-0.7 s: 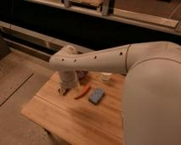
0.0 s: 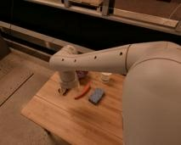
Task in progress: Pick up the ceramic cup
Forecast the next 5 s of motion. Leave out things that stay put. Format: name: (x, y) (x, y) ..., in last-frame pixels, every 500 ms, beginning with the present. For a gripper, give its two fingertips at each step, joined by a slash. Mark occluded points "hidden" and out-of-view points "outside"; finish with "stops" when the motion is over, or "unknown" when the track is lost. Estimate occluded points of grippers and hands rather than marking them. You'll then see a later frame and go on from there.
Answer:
robot's right gripper: (63, 96)/(81, 94) (63, 96)/(81, 94) (63, 96)/(81, 94) (63, 96)/(81, 94) (64, 85)/(81, 85) (70, 78)/(87, 81) (84, 78)/(100, 83) (96, 78)/(112, 84) (97, 75)/(113, 82) (110, 67)/(125, 76) (109, 70)/(123, 78)

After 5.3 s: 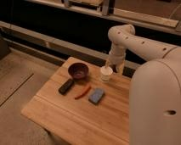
white cup: (106, 74) (106, 74) (106, 74) (105, 74) (104, 75) (105, 76) (107, 78) (111, 78) (111, 76) (110, 73) (108, 69)
robot's right gripper: (107, 70)/(121, 77) (106, 71)/(119, 78) (105, 73)/(118, 80) (106, 75)/(115, 79) (110, 75)/(111, 76) (111, 76)/(112, 77) (111, 75)/(112, 75) (112, 72)/(113, 73) (113, 69)/(114, 70) (112, 66)/(113, 67) (111, 65)/(112, 65)

